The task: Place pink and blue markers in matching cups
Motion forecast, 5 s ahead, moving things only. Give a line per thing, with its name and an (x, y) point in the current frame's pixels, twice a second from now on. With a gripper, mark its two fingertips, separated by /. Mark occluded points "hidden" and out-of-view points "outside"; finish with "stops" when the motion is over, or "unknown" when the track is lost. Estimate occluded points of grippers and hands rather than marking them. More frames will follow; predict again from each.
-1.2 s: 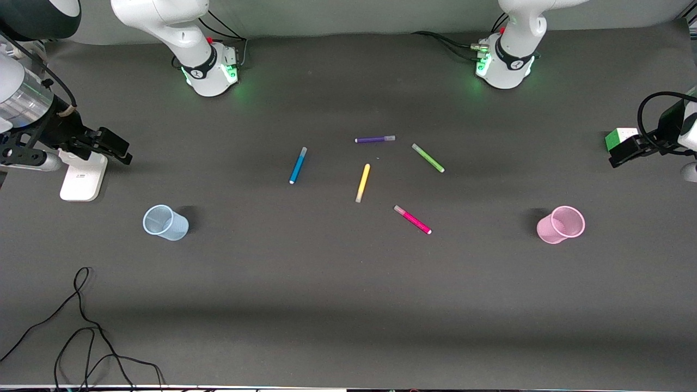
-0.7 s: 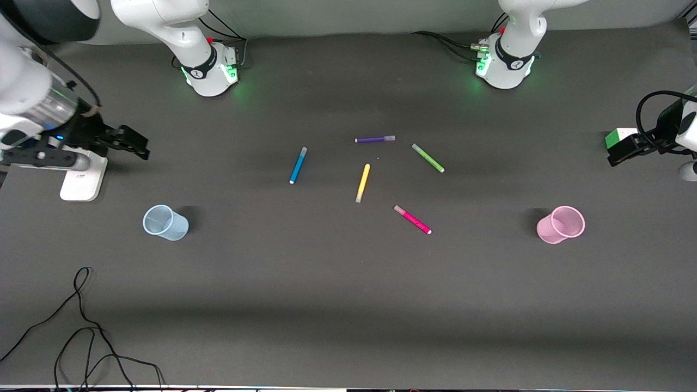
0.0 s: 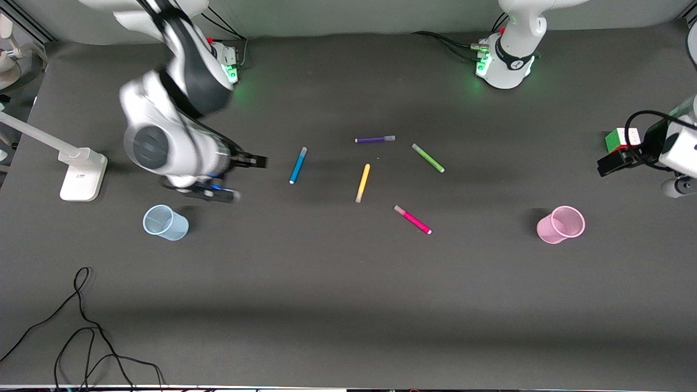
blue marker: (298, 166) (298, 166) (298, 166) (298, 166) (281, 170) (215, 189) (148, 214) (138, 229) (153, 225) (161, 223) (164, 224)
pink marker: (413, 220) (413, 220) (413, 220) (413, 220) hidden hidden hidden hidden (533, 213) (583, 211) (575, 212)
robot's left gripper: (601, 173)/(644, 162) (556, 196)/(595, 186) (464, 212)/(494, 197) (421, 222)/(442, 201) (392, 229)/(407, 207) (394, 224)/(405, 208) (399, 219)/(404, 213) (423, 218)/(426, 213) (534, 204)/(539, 199) (575, 205)/(578, 199) (571, 205)/(573, 200)
robot's right gripper: (231, 157)/(262, 162) (265, 166)/(291, 172) (280, 168)/(301, 173) (291, 172)/(297, 174) (289, 176)/(294, 177) (203, 194)/(209, 195) (119, 227)/(126, 228) (126, 241)/(133, 241) (143, 234)/(150, 234) (134, 230)/(160, 231) (124, 219)/(158, 222)

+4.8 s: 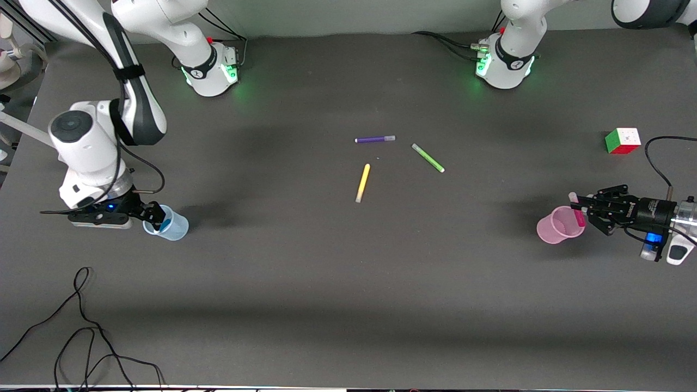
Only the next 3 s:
pink marker: (578, 211) (568, 213) (562, 221) stops
robot's left gripper: (572, 204)/(574, 199) (564, 205)/(565, 200) (570, 215)/(576, 198) (606, 212)/(635, 191) (613, 192)/(653, 177) (619, 177)/(662, 163) (615, 178)/(657, 165)
robot's right gripper: (123, 226)/(156, 228) (119, 193)/(154, 196) (104, 149)/(141, 151) (108, 145)/(145, 146) (104, 145)/(141, 145) (102, 143)/(140, 142) (104, 157)/(143, 157)

